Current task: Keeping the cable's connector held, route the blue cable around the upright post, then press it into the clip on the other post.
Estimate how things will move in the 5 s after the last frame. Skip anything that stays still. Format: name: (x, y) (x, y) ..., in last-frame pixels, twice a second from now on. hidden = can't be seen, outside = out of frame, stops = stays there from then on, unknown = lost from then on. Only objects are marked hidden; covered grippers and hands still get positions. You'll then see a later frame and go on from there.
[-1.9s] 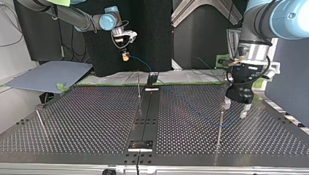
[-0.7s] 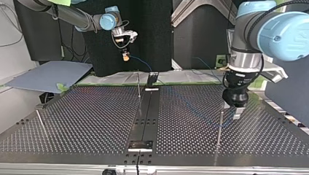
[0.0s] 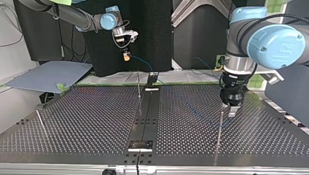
robot's left gripper: (229, 109) (228, 108) (236, 112) (248, 121) (239, 122) (236, 122) (245, 118) (237, 114) (233, 113) (236, 121) (249, 128)

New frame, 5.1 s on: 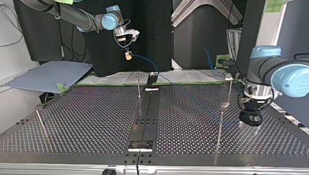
blue cable with connector: (190, 97) (189, 99) (189, 101) (189, 102) (185, 102) stops
robot's left gripper: (249, 129) (245, 137) (247, 147) (245, 145) (242, 140) (239, 138) (229, 126) (231, 125) (231, 126) (229, 120) (229, 118)

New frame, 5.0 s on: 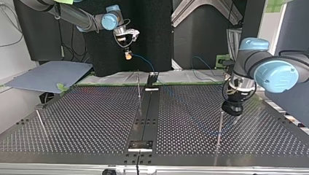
robot's left gripper: (229, 118) (228, 116) (225, 111) (226, 106) (224, 105) (229, 112) (230, 112) (222, 113) (206, 117) (201, 120) (199, 123)

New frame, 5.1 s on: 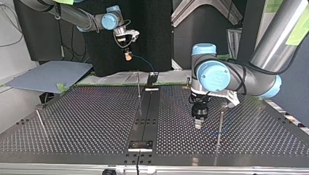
robot's left gripper: (198, 122) (194, 120) (187, 116) (186, 112) (183, 106) (176, 99) (170, 92) (166, 83) (160, 74) (153, 69) (144, 67)

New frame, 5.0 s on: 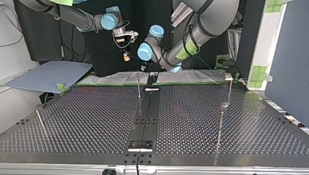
blue cable with connector: (186, 99) (186, 99) (186, 99) (186, 99) (186, 98) (186, 96) (186, 91) (186, 87) (178, 80) (170, 76) (169, 75)
robot's left gripper: (144, 67) (143, 67) (143, 68) (146, 68) (147, 72) (150, 71) (149, 76) (151, 78) (149, 79) (146, 77) (144, 77)
robot's right gripper: (127, 57) (128, 57) (127, 57) (127, 57) (126, 63) (122, 68) (117, 69) (114, 69) (113, 69) (110, 71) (110, 72)

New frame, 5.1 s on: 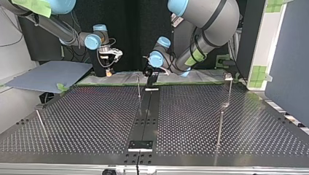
blue cable with connector: (169, 75) (169, 74) (169, 75) (168, 75) (168, 74) (168, 74) (167, 75) (167, 76) (166, 78) (165, 81) (165, 83)
robot's left gripper: (144, 77) (144, 76) (145, 76) (144, 77) (143, 74) (145, 73) (144, 76) (144, 77) (145, 77) (142, 84) (144, 86)
robot's right gripper: (110, 72) (111, 70) (109, 73) (107, 75) (107, 73) (107, 74) (107, 75) (107, 77) (106, 76) (103, 79) (103, 81)

